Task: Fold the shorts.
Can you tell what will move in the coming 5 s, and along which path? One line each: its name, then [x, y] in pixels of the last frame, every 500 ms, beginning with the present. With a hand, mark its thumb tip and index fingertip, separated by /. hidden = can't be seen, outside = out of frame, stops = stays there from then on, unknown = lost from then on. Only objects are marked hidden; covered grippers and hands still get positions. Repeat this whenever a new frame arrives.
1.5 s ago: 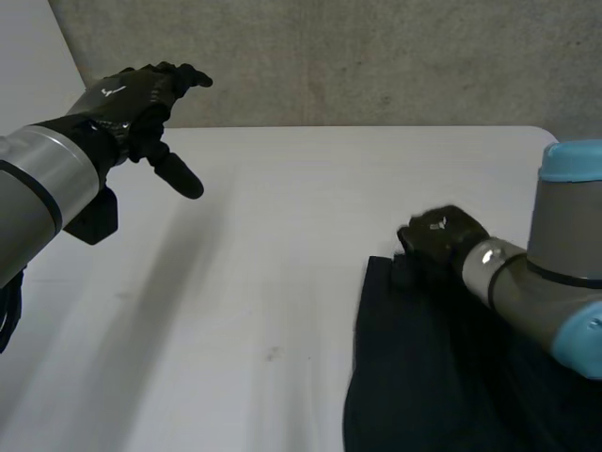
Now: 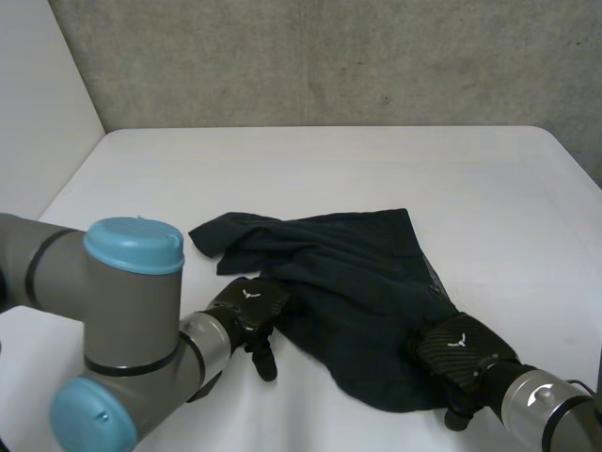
dark shorts: [346, 295] [345, 265] [344, 235] [317, 181] [282, 297] [279, 299] [284, 152] [275, 147] [284, 191] [297, 240] [316, 264]
left robot hand: [269, 376]/[300, 303] [266, 300]/[291, 242] [263, 224]/[281, 181] [225, 107]/[245, 75] [201, 257]/[217, 227] [158, 265]/[179, 218] [138, 63]/[148, 38] [159, 136]/[167, 112] [183, 179]/[192, 157] [206, 196]/[216, 178] [233, 198]/[247, 170]
right robot hand: [455, 423]/[410, 352] [457, 344]/[424, 291] [459, 266]/[438, 230] [475, 164]/[462, 136] [412, 245]/[395, 219] [411, 278]/[388, 250] [416, 68]/[402, 46] [401, 145]/[389, 118] [411, 199]/[398, 173] [428, 228]/[414, 206] [444, 232]/[431, 194]

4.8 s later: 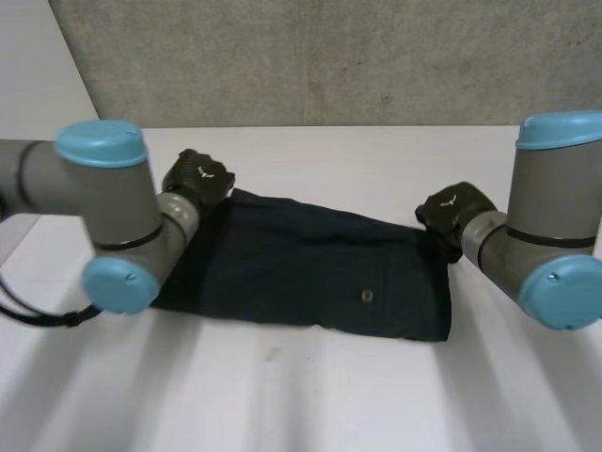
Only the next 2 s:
dark shorts: [306, 269] [332, 255] [323, 254] [345, 260] [332, 272]
left robot hand: [219, 206]/[230, 191] [254, 186]/[271, 139] [209, 237]/[234, 170] [192, 254]/[212, 168] [218, 225]/[232, 132]
right robot hand: [438, 246]/[424, 226] [453, 212]/[441, 145] [446, 272]/[434, 234] [425, 252]/[410, 227] [361, 217]/[327, 173]

